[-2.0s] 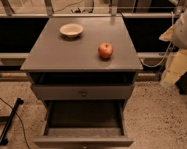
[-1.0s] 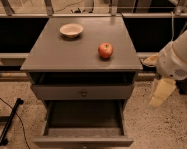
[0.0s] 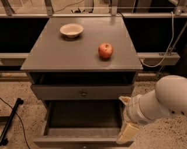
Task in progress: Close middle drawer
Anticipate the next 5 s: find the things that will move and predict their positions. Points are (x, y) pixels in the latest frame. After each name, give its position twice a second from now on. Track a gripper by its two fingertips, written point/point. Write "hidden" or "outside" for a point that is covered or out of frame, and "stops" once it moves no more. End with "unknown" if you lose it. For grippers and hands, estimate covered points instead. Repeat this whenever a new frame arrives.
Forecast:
robot gripper: (119, 98)/(119, 143) (114, 101)/(115, 142) (111, 104)/(112, 142) (109, 108)/(110, 143) (107, 111)/(108, 144) (106, 113)/(108, 145) (105, 117)/(108, 148) (101, 120)/(105, 148) (101, 120)/(105, 148) (101, 126)/(103, 146) (101, 132)/(101, 142)

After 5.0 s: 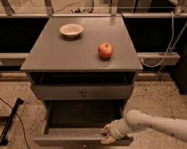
gray wooden drawer: (84, 122) (84, 122) (84, 121) (84, 121) (84, 121) (84, 121) (84, 121) (84, 121) (84, 120) stops
robot gripper: (101, 132)/(101, 142) (101, 132)/(101, 142) (100, 131)/(101, 141) (100, 131)/(101, 141) (100, 131)/(101, 141) (100, 131)/(101, 141) (100, 131)/(101, 141) (99, 127)/(100, 140) (98, 115)/(100, 139) (97, 109)/(100, 138) (101, 112)/(103, 142)

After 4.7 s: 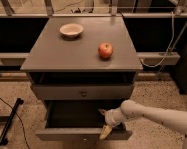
gray wooden drawer: (84, 118) (84, 118) (84, 118) (84, 118) (84, 118) (84, 118) (84, 118) (84, 118) (84, 117) (85, 116) (85, 114)
robot gripper: (98, 109)/(101, 139) (102, 113)/(104, 144) (103, 122)/(104, 145) (103, 130)/(103, 142) (103, 136)/(103, 138) (103, 136)/(103, 138) (104, 136)/(104, 139) (105, 138)/(105, 140) (106, 137)/(106, 139) (104, 135)/(104, 137) (102, 133)/(102, 135)

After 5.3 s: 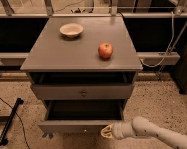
gray wooden drawer: (85, 113) (85, 110) (85, 108) (85, 107) (85, 107) (85, 107) (85, 107) (85, 104) stops
robot gripper: (101, 132)/(101, 134) (100, 128)/(100, 130) (102, 127)/(102, 129) (104, 129)/(104, 131) (105, 132)/(105, 133) (103, 129)/(103, 131) (101, 124)/(101, 125) (99, 120)/(99, 122) (99, 117)/(99, 118) (100, 120)/(100, 122) (101, 125)/(101, 127)

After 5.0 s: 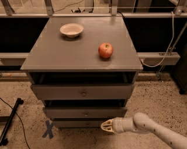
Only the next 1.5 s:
robot gripper: (101, 125)/(101, 127) (100, 123)/(100, 125) (99, 118)/(99, 120) (98, 114)/(98, 116)

